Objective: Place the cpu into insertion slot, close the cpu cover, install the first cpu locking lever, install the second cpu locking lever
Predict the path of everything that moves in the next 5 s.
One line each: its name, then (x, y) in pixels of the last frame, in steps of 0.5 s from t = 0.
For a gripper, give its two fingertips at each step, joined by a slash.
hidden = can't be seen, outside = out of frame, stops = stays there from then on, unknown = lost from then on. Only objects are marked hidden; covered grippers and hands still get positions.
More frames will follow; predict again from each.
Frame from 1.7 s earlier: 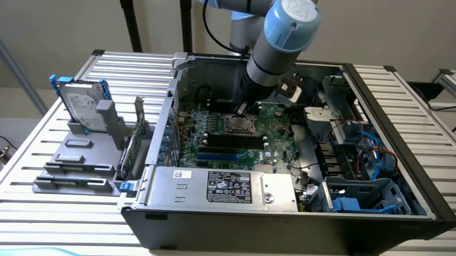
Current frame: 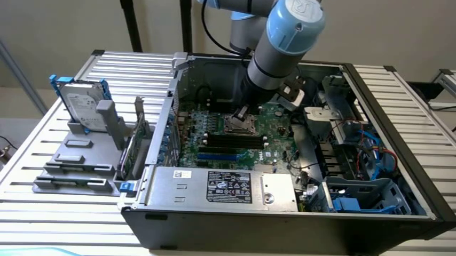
gripper: (242, 117)/(242, 117) (242, 118)/(242, 118) (240, 118)/(241, 118) (236, 118)/(236, 118) (234, 120)/(234, 120) (231, 121)/(231, 121) (229, 122)/(229, 122) (226, 123)/(226, 123) (224, 125)/(224, 125) (223, 127)/(223, 127) (221, 128)/(221, 128)

